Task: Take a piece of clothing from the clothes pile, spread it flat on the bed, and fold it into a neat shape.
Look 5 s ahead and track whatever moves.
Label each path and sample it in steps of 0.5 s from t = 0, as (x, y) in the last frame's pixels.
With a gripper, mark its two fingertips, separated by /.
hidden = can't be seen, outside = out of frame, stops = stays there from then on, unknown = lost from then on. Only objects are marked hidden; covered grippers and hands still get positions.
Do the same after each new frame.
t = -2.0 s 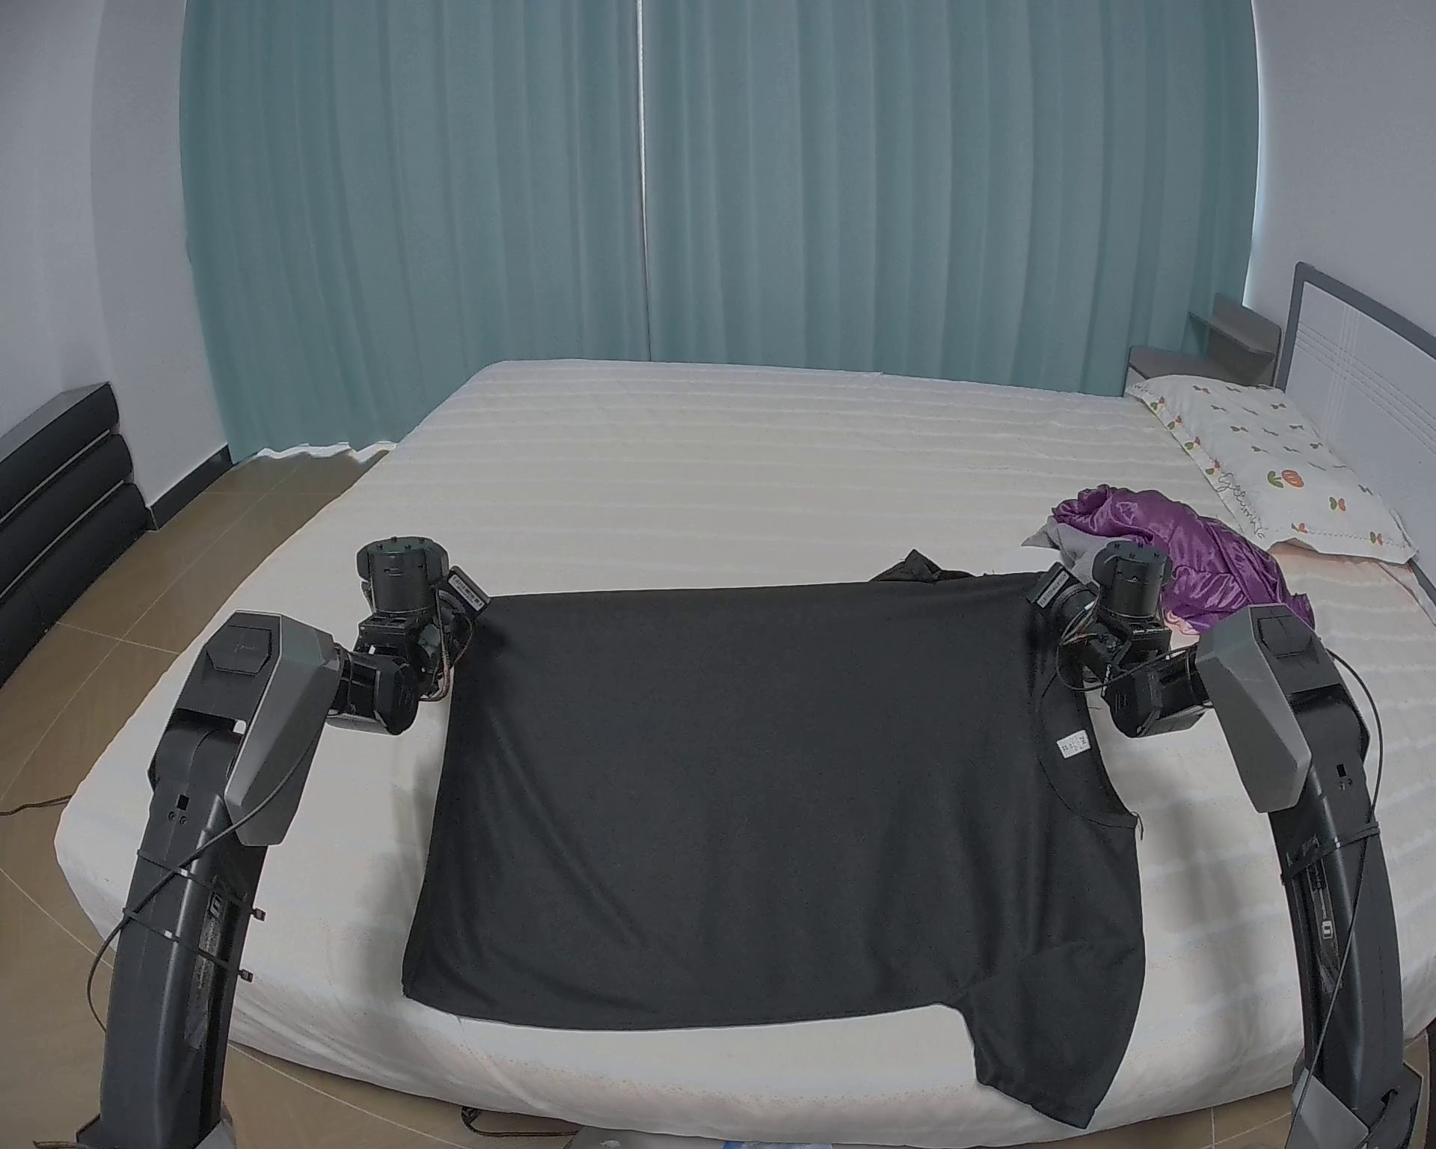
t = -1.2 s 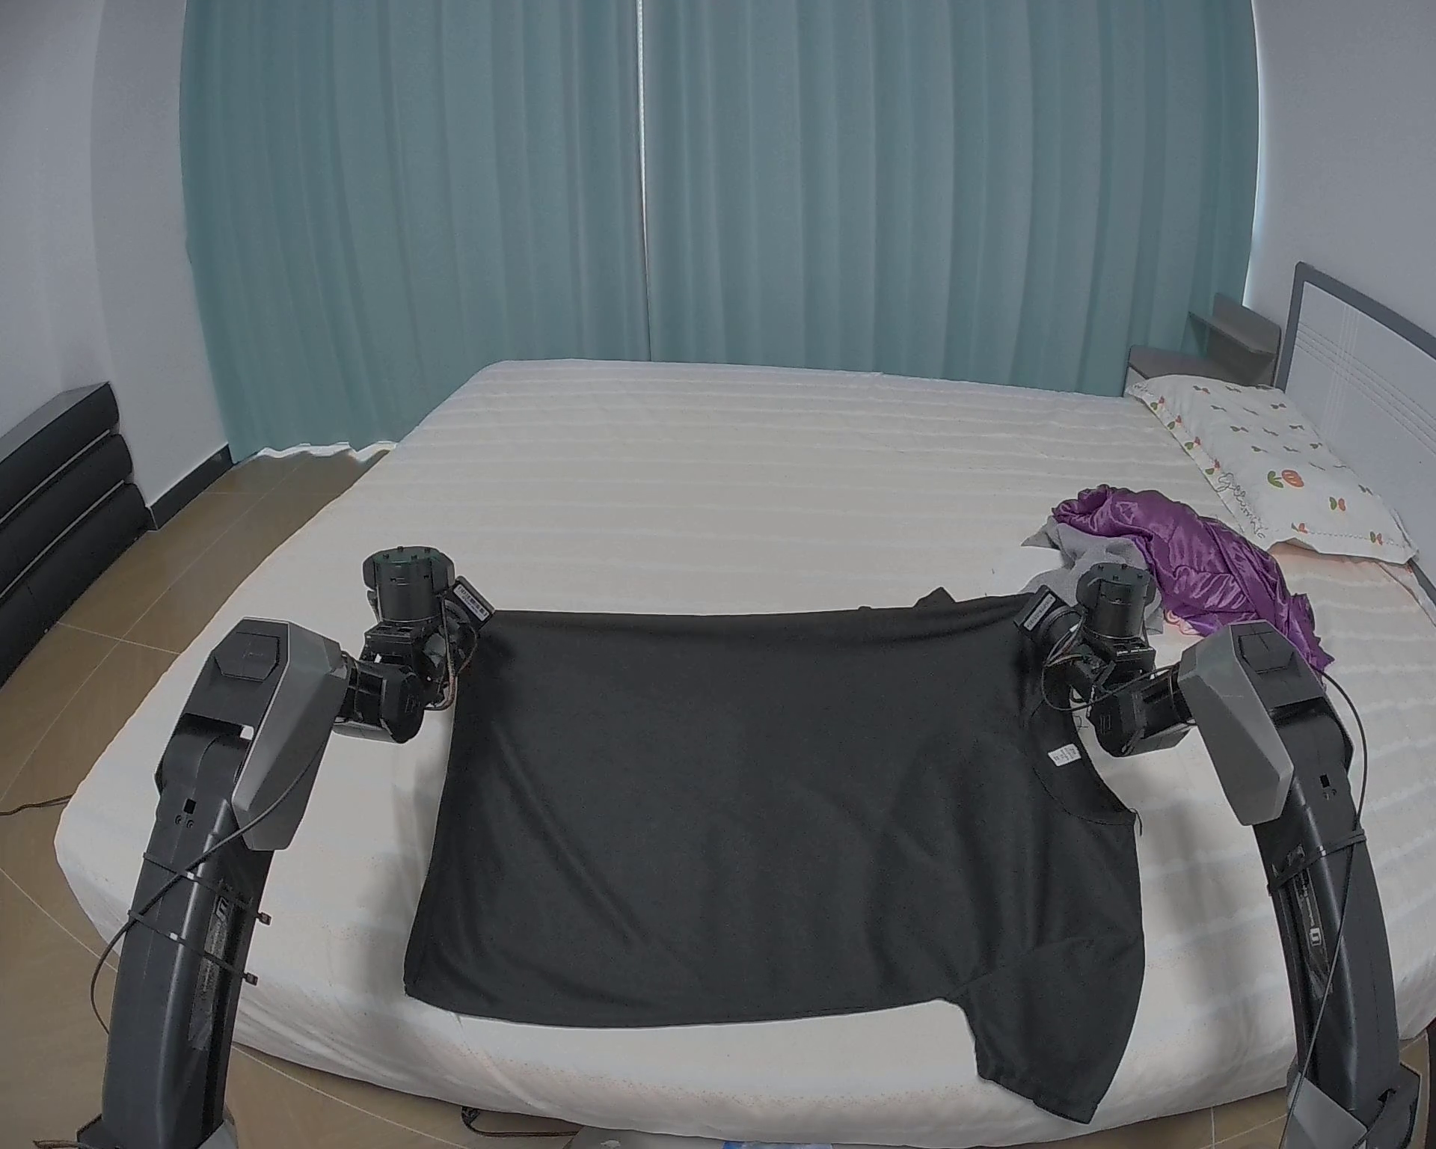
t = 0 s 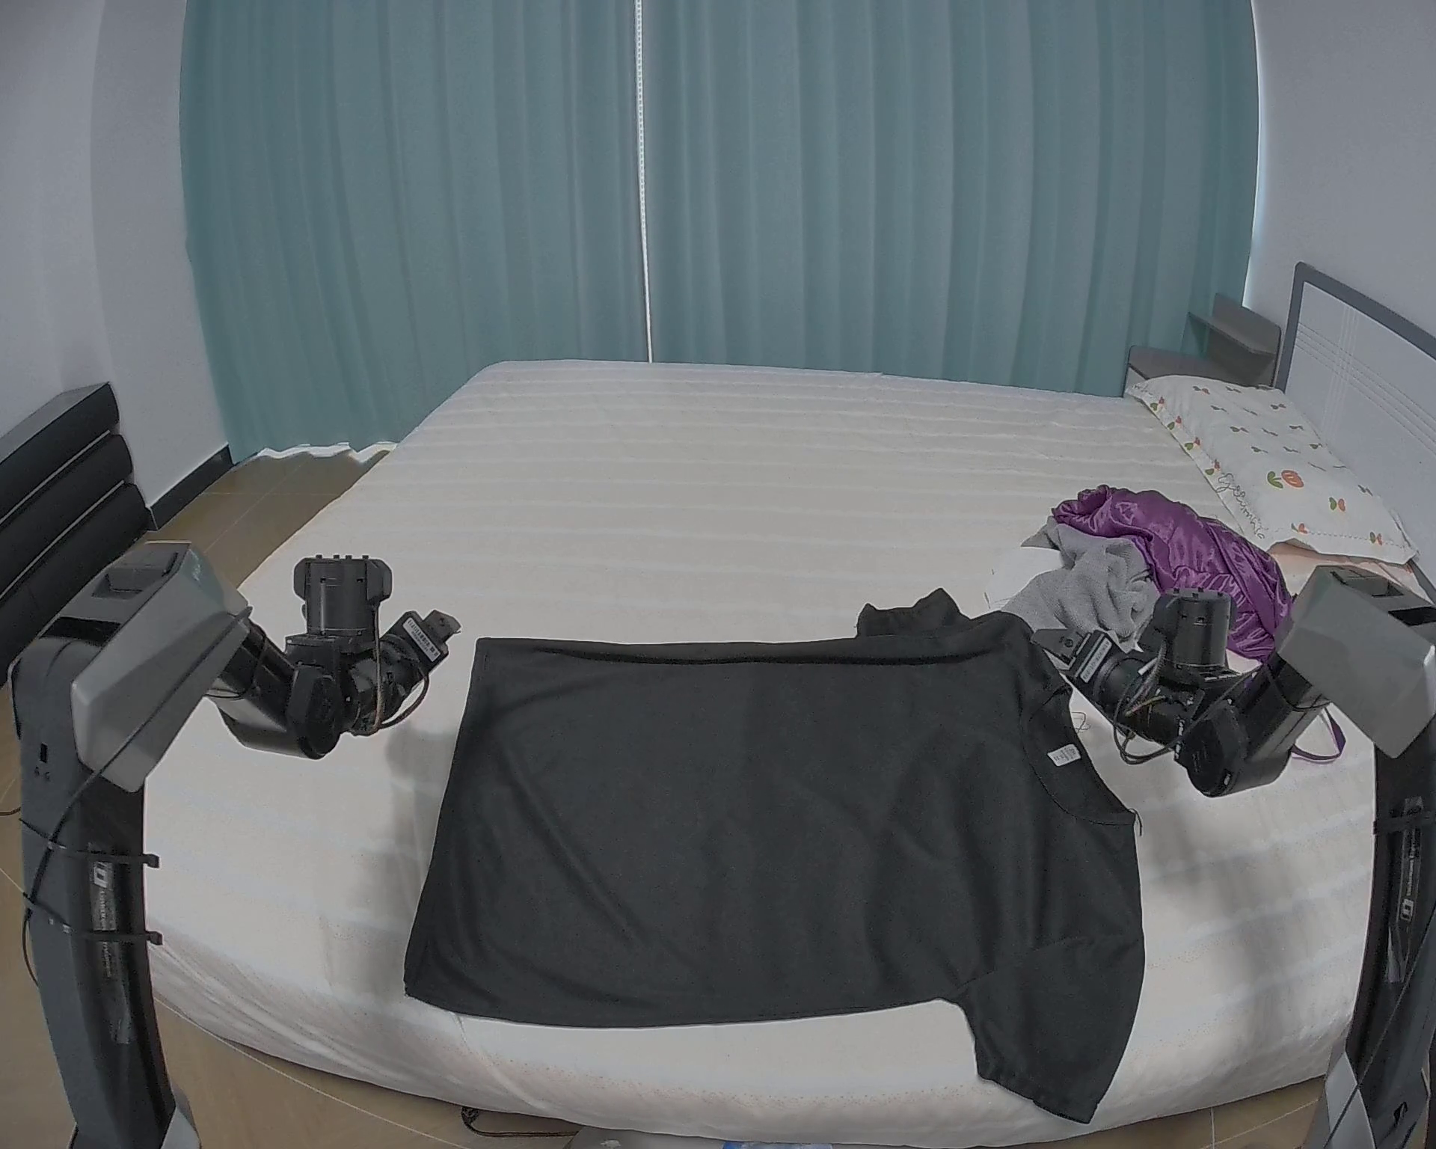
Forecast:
black T-shirt: (790, 826) (790, 820) (792, 799) (777, 799) (768, 801) stops
robot's left gripper: (392, 688)/(453, 626) (390, 827)/(455, 755) (413, 900)/(464, 815) (413, 903)/(464, 818) (380, 968)/(446, 907) (381, 956)/(442, 896) (399, 947)/(402, 944) (388, 948)/(392, 945) (365, 971)/(431, 917) (387, 944)/(447, 887) (385, 942)/(430, 894)
robot's right gripper: (1039, 640)/(1090, 692) (1077, 753)/(1125, 811) (1097, 819)/(1141, 878) (1091, 835)/(1136, 893) (1086, 848)/(1132, 904) (1082, 854)/(1128, 910) (1083, 852)/(1129, 908) (1083, 855)/(1129, 911) stops

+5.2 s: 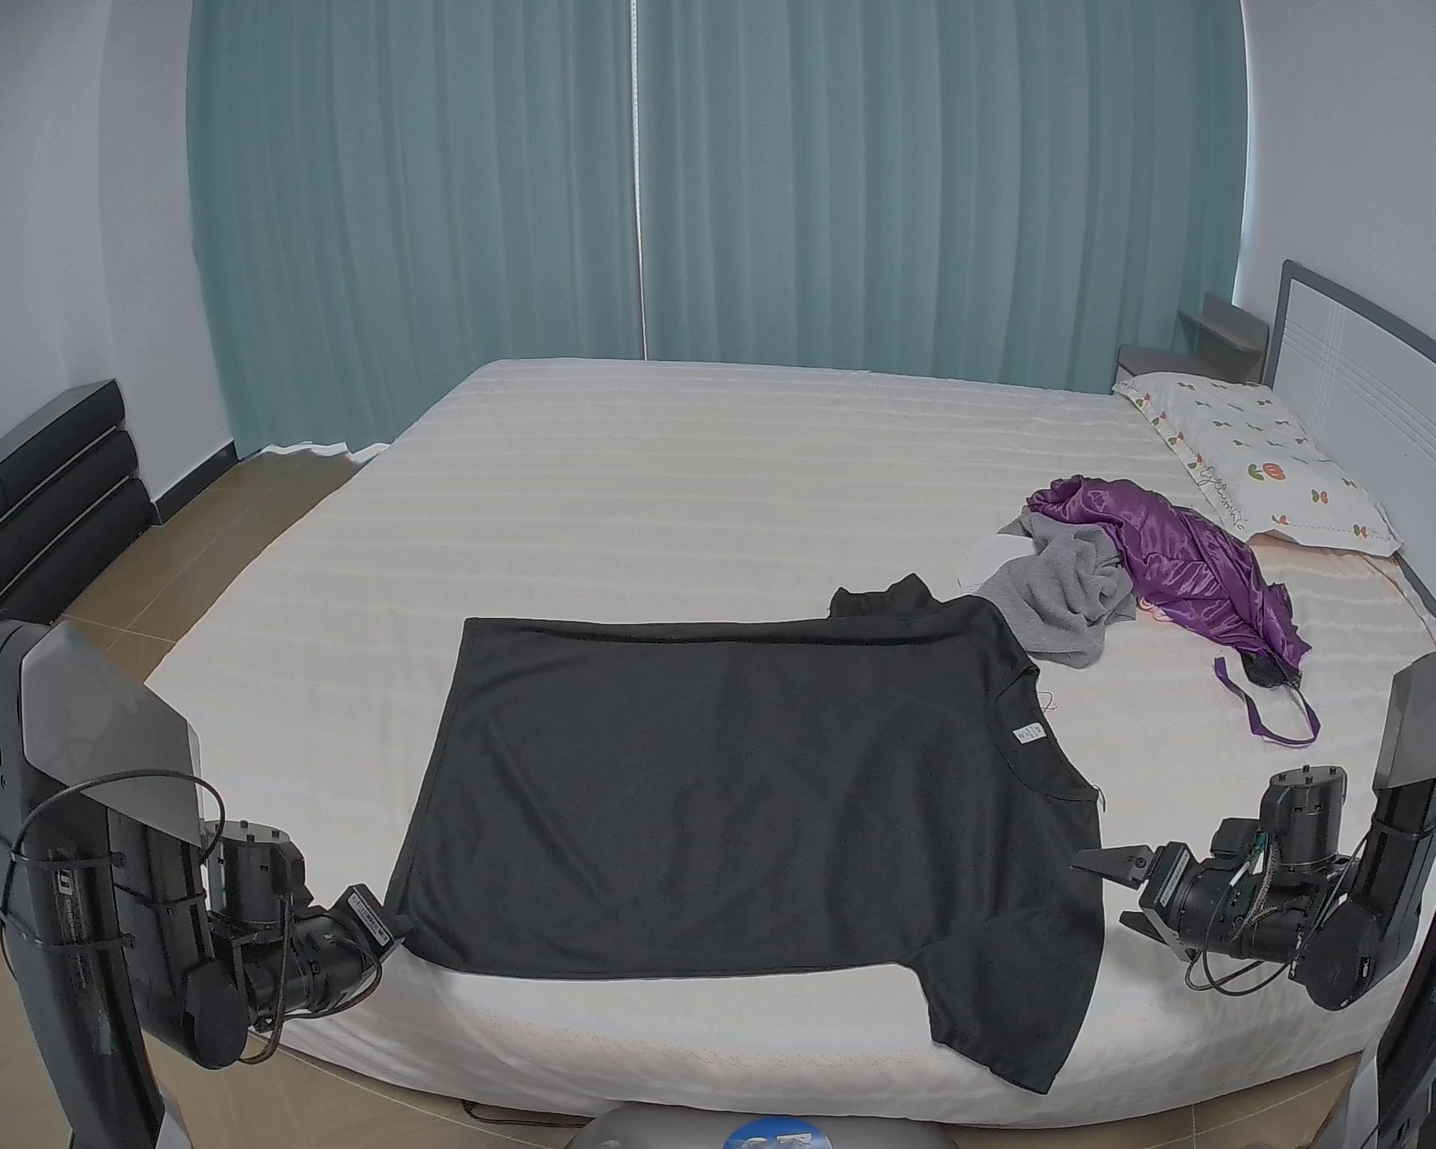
robot's right gripper: (1078, 862)/(1124, 916) (1078, 876)/(1127, 926) (1062, 866)/(1112, 916) (1096, 855)/(1098, 858) (1099, 835)/(1116, 857) (1071, 899)/(1118, 937) (1032, 939)/(1086, 973) (1031, 905)/(1079, 948) (1046, 891)/(1093, 935) (1051, 905)/(1074, 925) (1093, 923)/(1096, 925)

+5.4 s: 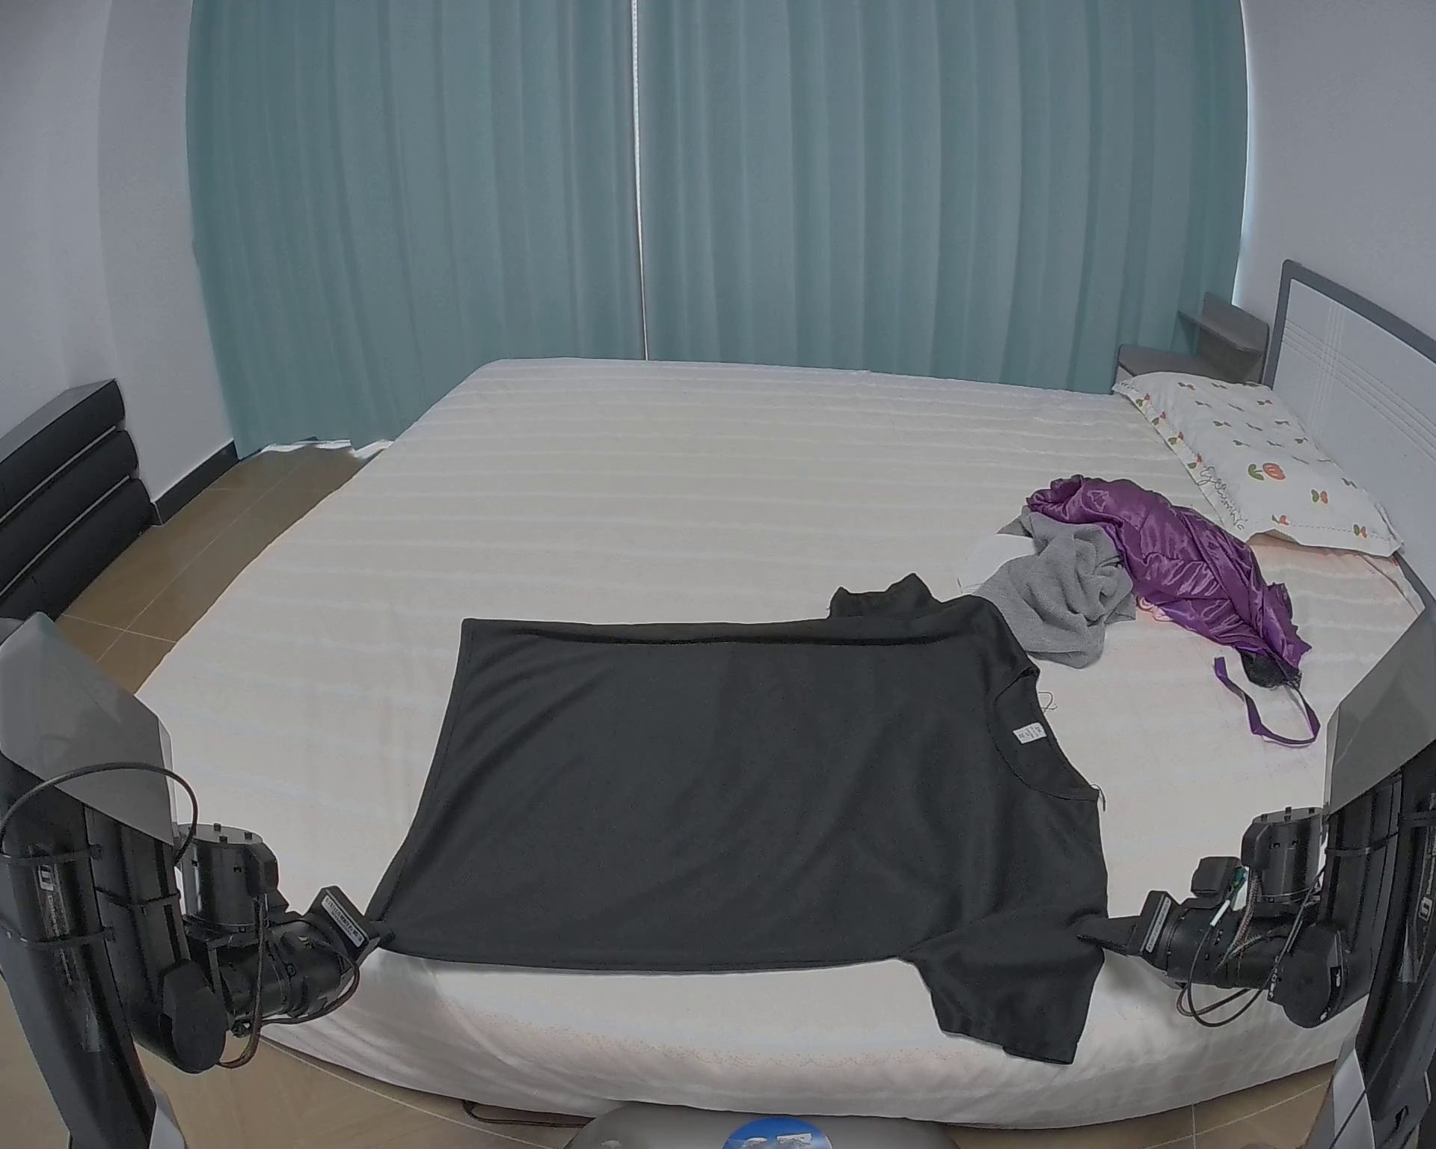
black T-shirt: (761, 794) (761, 794) (762, 793) (763, 792) (765, 815) (769, 837) (773, 858) (776, 865) (773, 834) (771, 822) (770, 817)
robot's left gripper: (381, 932)/(383, 928) (381, 934)/(384, 930) (380, 934)/(383, 929) (357, 911)/(360, 906) (346, 939)/(349, 935) (336, 986)/(341, 983) (322, 1006)/(328, 1004) (322, 1019)/(328, 1018) (332, 931)/(338, 928) (338, 869)/(343, 866) (359, 854)/(364, 850)
robot's right gripper: (1086, 929)/(1097, 937) (1048, 921)/(1095, 956) (1085, 927)/(1088, 929) (1100, 948)/(1103, 950) (1117, 994)/(1119, 994) (1138, 1015)/(1140, 1015) (1159, 1024)/(1162, 1024) (1169, 1023)/(1172, 1023) (1169, 953)/(1171, 953) (1152, 889)/(1155, 889) (1132, 849)/(1135, 850)

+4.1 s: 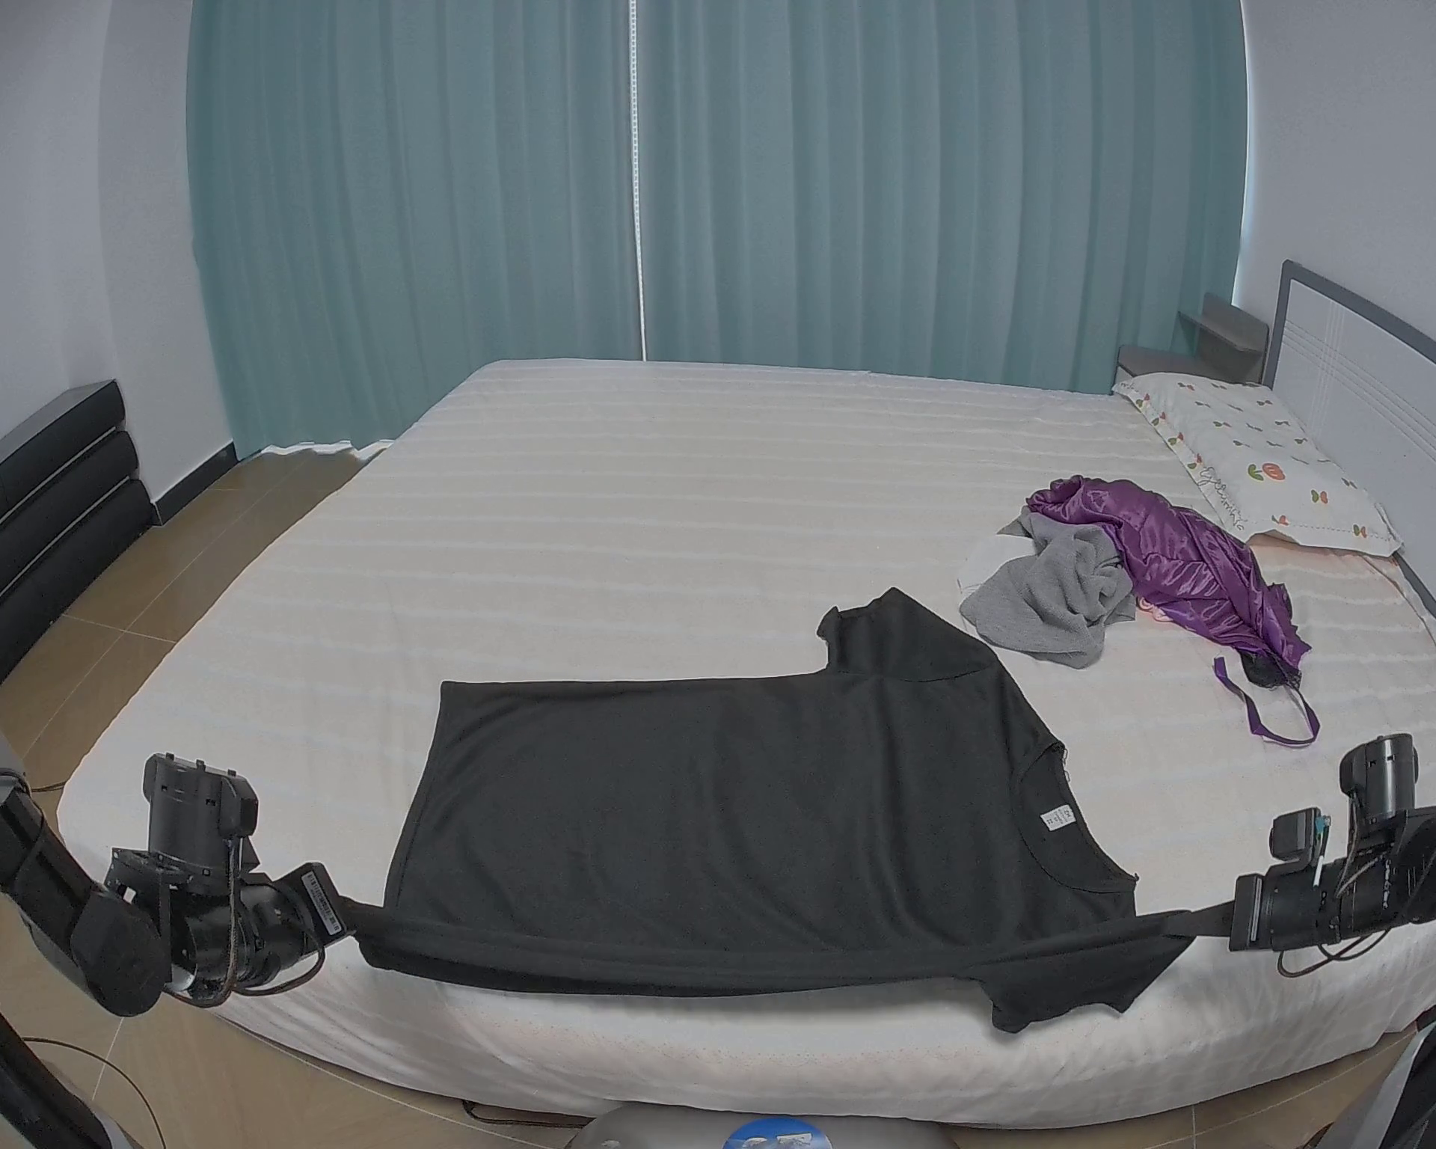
black T-shirt: (772, 826) (771, 821) (769, 817) (768, 816) (767, 815) (767, 815) (765, 816) (745, 829) (737, 841) stops
robot's left gripper: (332, 916)/(338, 913) (342, 868)/(347, 865) (363, 851)/(369, 847) (386, 850)/(391, 847) (401, 854)/(405, 850) (366, 872)/(437, 810) (365, 873)/(423, 791) (360, 875)/(417, 793) (358, 888)/(418, 811) (360, 834)/(402, 748) (347, 823)/(394, 744)
robot's right gripper: (1167, 931)/(1170, 931) (1149, 882)/(1152, 883) (1127, 843)/(1130, 844) (1103, 829)/(1107, 831) (1079, 825)/(1091, 830) (1061, 820)/(1118, 852) (1073, 817)/(1123, 861) (1063, 834)/(1115, 878) (1049, 845)/(1102, 884) (1040, 855)/(1093, 892) (1039, 842)/(1092, 879)

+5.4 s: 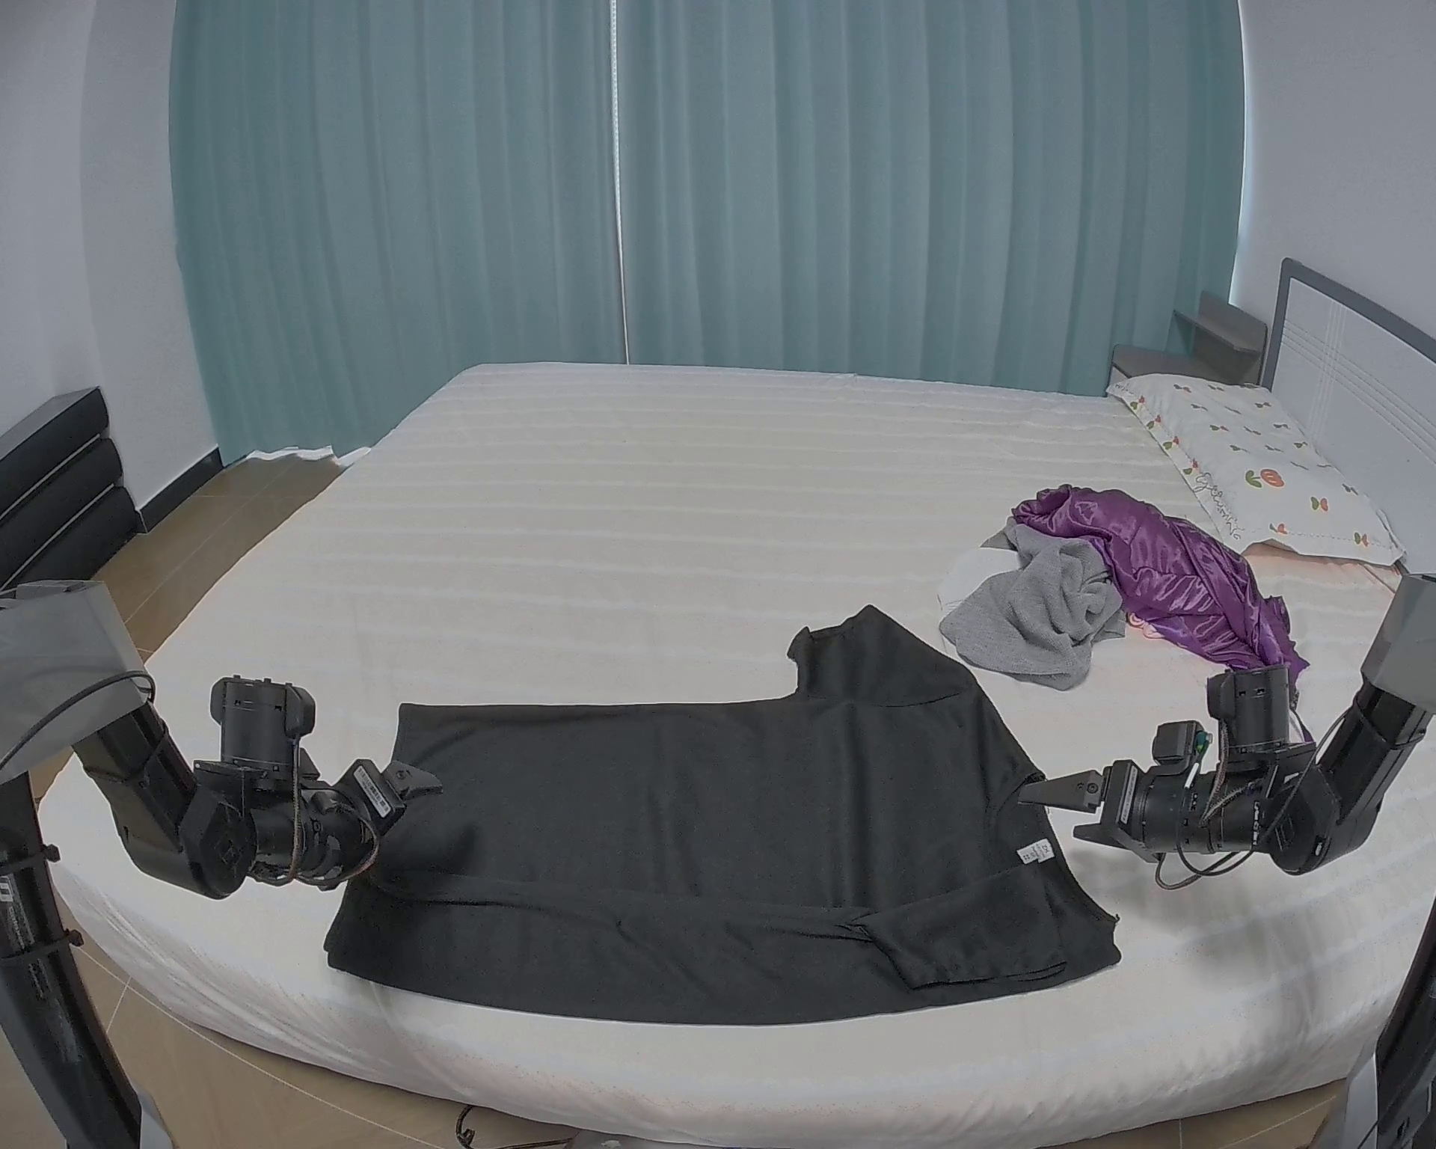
robot's left gripper: (373, 850)/(435, 784) (353, 867)/(417, 801) (362, 877)/(418, 823) (384, 859)/(388, 855) (382, 860)/(386, 856) (379, 855)/(383, 852) (357, 843)/(360, 838) (343, 833)/(347, 829) (355, 851)/(359, 847) (371, 855)/(375, 851) (361, 873)/(395, 837)
robot's right gripper: (1024, 797)/(1076, 832) (1015, 817)/(1069, 851) (1012, 833)/(1067, 861) (1001, 832)/(1054, 851) (988, 864)/(1043, 877) (1024, 874)/(1027, 875) (1057, 865)/(1060, 865) (1080, 838)/(1082, 839) (1066, 829)/(1068, 830) (1044, 832)/(1046, 833) (1019, 837)/(1061, 857)

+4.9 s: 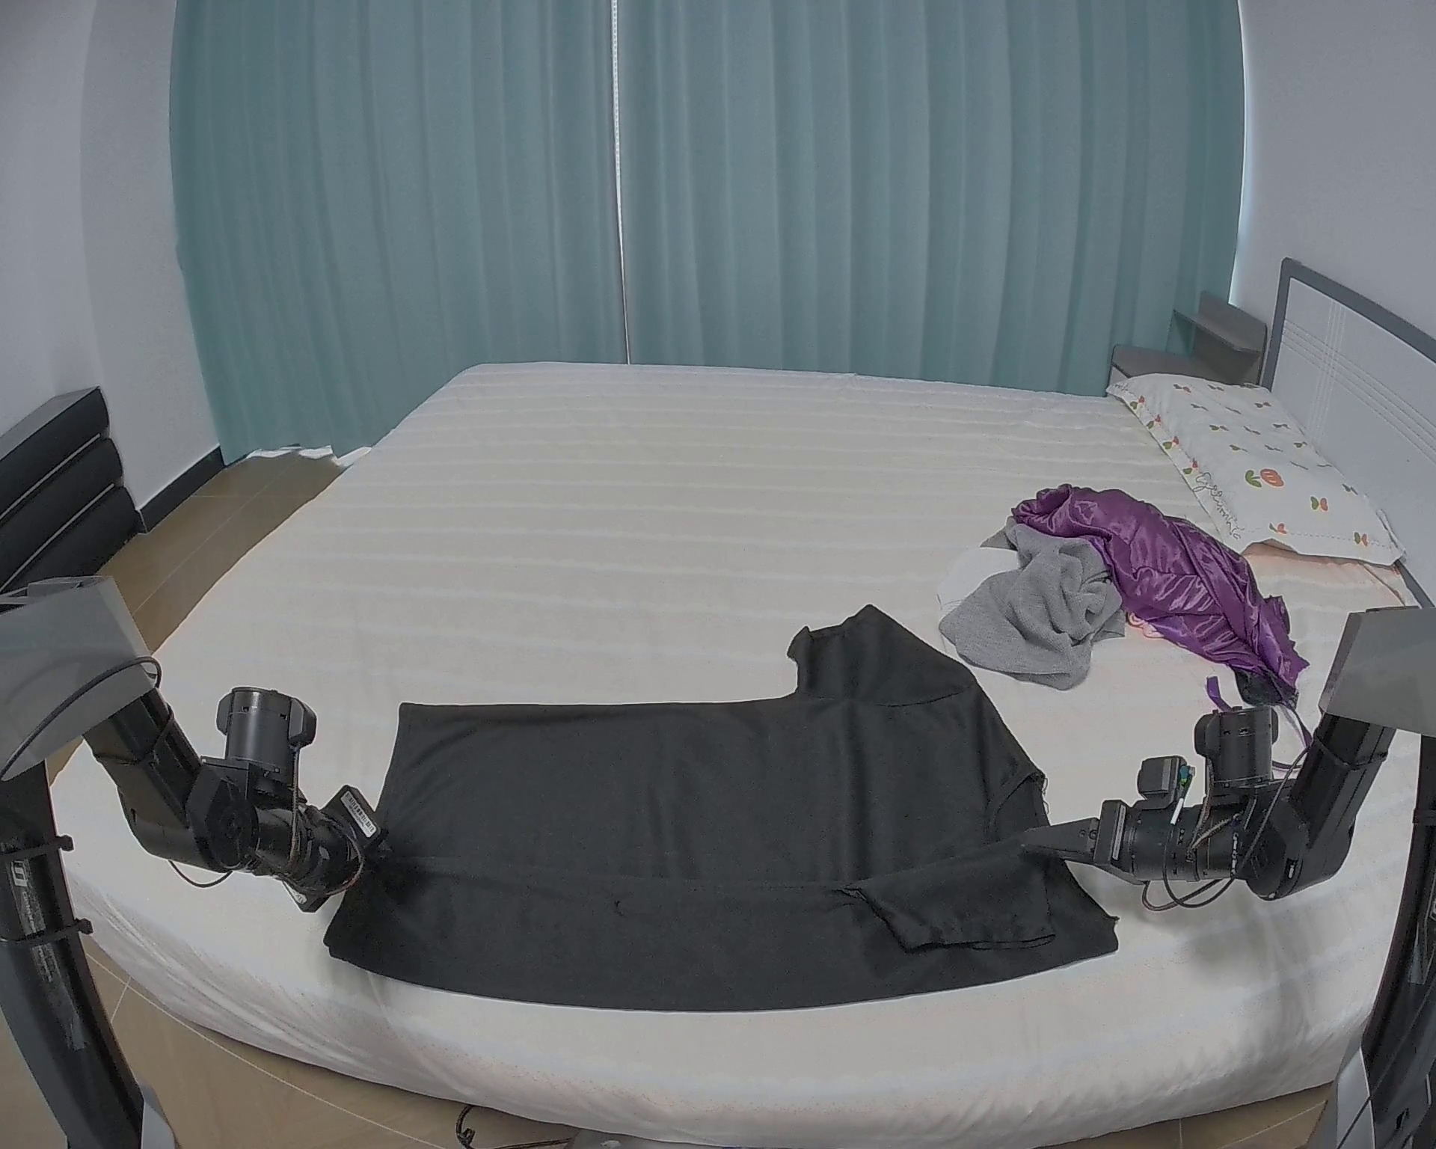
robot's left gripper: (371, 862)/(383, 850) (334, 856)/(389, 781) (340, 744)/(390, 664) (376, 708)/(422, 637) (392, 717)/(438, 653) (412, 698)/(419, 689) (405, 699)/(407, 695) stops
robot's right gripper: (1027, 838)/(1054, 851) (1018, 828)/(1061, 866) (1017, 786)/(1049, 841) (1013, 801)/(1045, 856) (1010, 809)/(1043, 864) (1015, 797)/(1049, 852) (1015, 711)/(1055, 765) (948, 630)/(1009, 677) (921, 643)/(988, 681) (946, 664)/(977, 682) (973, 661)/(976, 663)

